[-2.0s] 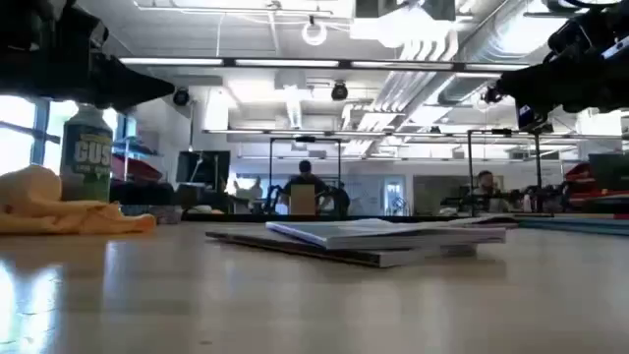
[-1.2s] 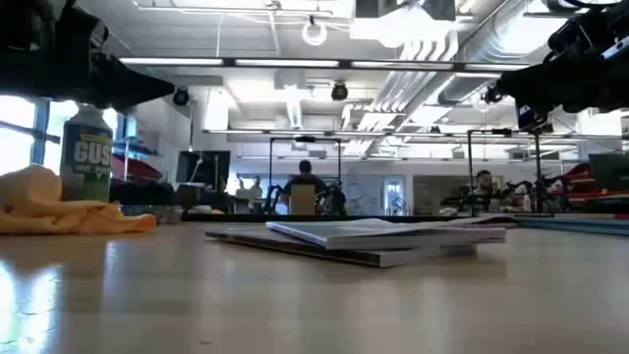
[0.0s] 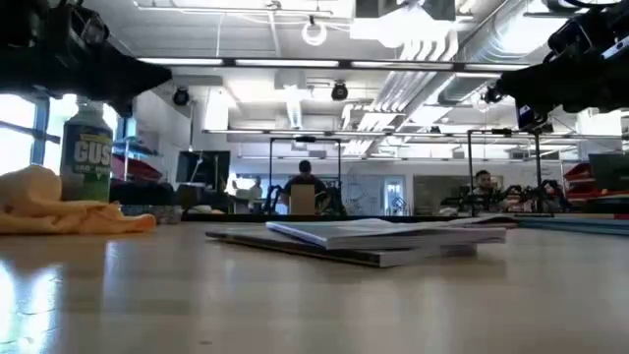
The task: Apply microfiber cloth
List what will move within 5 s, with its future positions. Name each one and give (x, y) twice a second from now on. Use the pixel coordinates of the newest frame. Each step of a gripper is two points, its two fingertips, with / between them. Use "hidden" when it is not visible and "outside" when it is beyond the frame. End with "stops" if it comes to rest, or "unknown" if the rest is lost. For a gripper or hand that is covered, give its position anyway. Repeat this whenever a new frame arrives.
orange microfiber cloth: (57, 206) (57, 206) (57, 206) (57, 206) (57, 206) (57, 206) (58, 208) (60, 210) (102, 210) (196, 183) (271, 158)
left gripper: (172, 75)/(168, 73) (143, 0)/(138, 0) outside outside (43, 136)/(35, 130) (81, 156)/(81, 149) (95, 187)/(102, 181) (76, 218)/(85, 212) (115, 215)/(123, 210) (205, 160)/(208, 156) (269, 116)/(265, 113)
right gripper: (495, 87)/(499, 83) (495, 87)/(499, 83) (495, 70)/(499, 63) (494, 54)/(499, 44) (495, 49)/(500, 39) (497, 22)/(503, 15) outside outside outside outside (356, 53)/(356, 45)

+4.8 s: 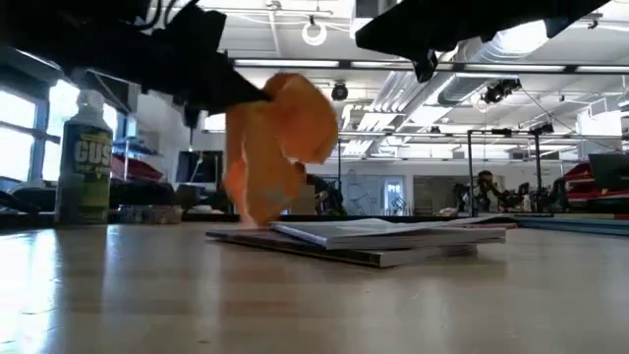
orange microfiber cloth: (275, 146) (264, 177) (260, 207) stops
left gripper: (272, 98)/(268, 95) (263, 143)/(260, 140) (251, 198)/(247, 193) (214, 180)/(228, 174) (221, 126)/(227, 114) (211, 102)/(212, 89) (191, 110)/(194, 93) (234, 133)/(239, 120) (290, 160)/(294, 152) (306, 183)/(308, 177) (314, 197)/(315, 193)
right gripper: (356, 42)/(357, 34) (356, 69)/(355, 62) (358, 129)/(364, 126) (437, 171)/(444, 169) (463, 203)/(470, 201) (474, 220)/(482, 218) (470, 223)/(479, 221) (450, 223)/(459, 221) (422, 214)/(440, 211) (393, 193)/(433, 186) (379, 188)/(426, 181)

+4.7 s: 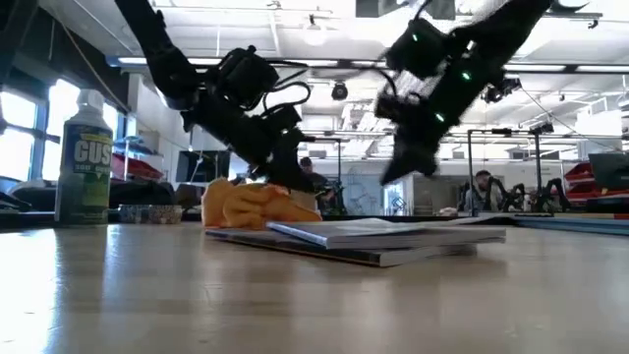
orange microfiber cloth: (258, 207) (256, 208) (255, 208) (249, 208) (224, 208) (208, 207) stops
left gripper: (313, 192)/(313, 187) (315, 201)/(316, 197) (317, 211)/(319, 207) (315, 217)/(318, 214) (297, 213)/(300, 210) (297, 209)/(301, 205) (309, 214)/(312, 211) (304, 223)/(308, 219) stops
right gripper: (381, 184)/(430, 176) (377, 191)/(424, 185) (374, 197)/(417, 194) (368, 204)/(410, 202) (353, 214)/(403, 208) (354, 210)/(418, 197) (383, 220)/(450, 204) (370, 224)/(438, 221) (350, 221)/(424, 225) (344, 223)/(398, 226) (342, 215)/(380, 221)

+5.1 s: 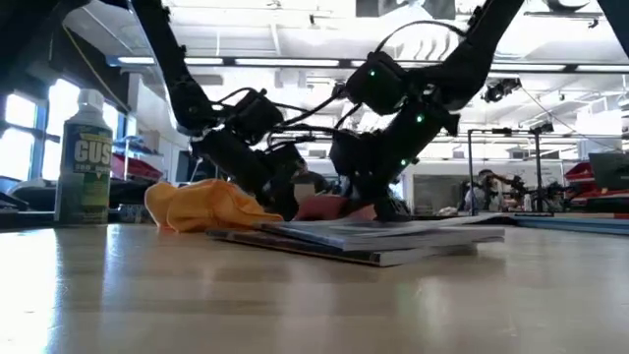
pink smartphone: (337, 212) (348, 162) (352, 110) (329, 59) (310, 47) (310, 49) (309, 51) (309, 51) (309, 49) (308, 17) (308, 9)
left gripper: (299, 222)/(304, 218) (298, 150)/(301, 146) (296, 81)/(298, 74) (290, 34)/(293, 18) (293, 22)/(296, 3) (292, 24)/(298, 4) (292, 27)/(300, 5) (292, 27)/(300, 6) (294, 26)/(294, 4) (303, 36)/(298, 31) (317, 46)/(308, 45)
right gripper: (341, 213)/(376, 220) (348, 160)/(369, 161) (349, 105)/(358, 102) (326, 52)/(335, 52) (304, 39)/(313, 40) (303, 41)/(312, 42) (302, 43)/(311, 44) (302, 44)/(311, 45) (304, 43)/(313, 44) (306, 13)/(315, 15) (307, 7)/(316, 9)

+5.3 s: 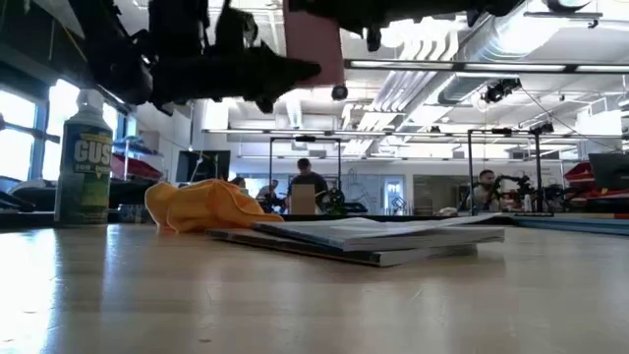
pink smartphone: (313, 30) (316, 46) (316, 50) (316, 48) (319, 52) (336, 83) (346, 101) (346, 101) (346, 100) (341, 86) (336, 76)
left gripper: (321, 69)/(313, 68) (320, 86)/(313, 85) (320, 88)/(313, 88) (320, 86)/(313, 85) (315, 84)/(307, 84) (275, 81)/(268, 77) outside outside outside outside outside
right gripper: (305, 7)/(314, 9) (305, 6)/(314, 8) (306, 3)/(314, 5) (306, 2)/(314, 4) (307, 5)/(316, 6) (312, 38)/(320, 38) (315, 57)/(323, 56) (316, 55)/(323, 55) (316, 53)/(324, 53) (313, 37)/(320, 37) (310, 26)/(318, 26)

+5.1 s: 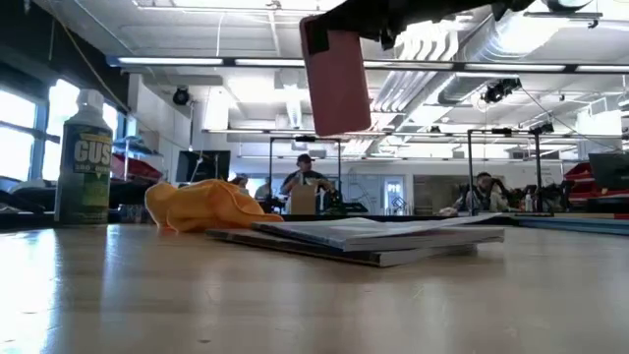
pink smartphone: (335, 75) (335, 73) (337, 77) (338, 80) (340, 82) (341, 85) (343, 86) stops
air duster can: (85, 160) (85, 160) (85, 160) (85, 160) (85, 160) (85, 160) (88, 161) (93, 161) (97, 161) (101, 161) (106, 162)
left gripper: outside outside outside (113, 58)/(99, 51) (110, 76)/(91, 68) (107, 94)/(84, 85) (108, 104)/(83, 95) (112, 107)/(88, 98) (115, 111)/(92, 102) (123, 114)/(102, 105) (131, 116)/(111, 106)
right gripper: (310, 25)/(317, 25) (310, 23)/(317, 23) (310, 27)/(318, 27) (311, 31)/(319, 31) (311, 33)/(319, 33) (312, 35)/(320, 35) stops

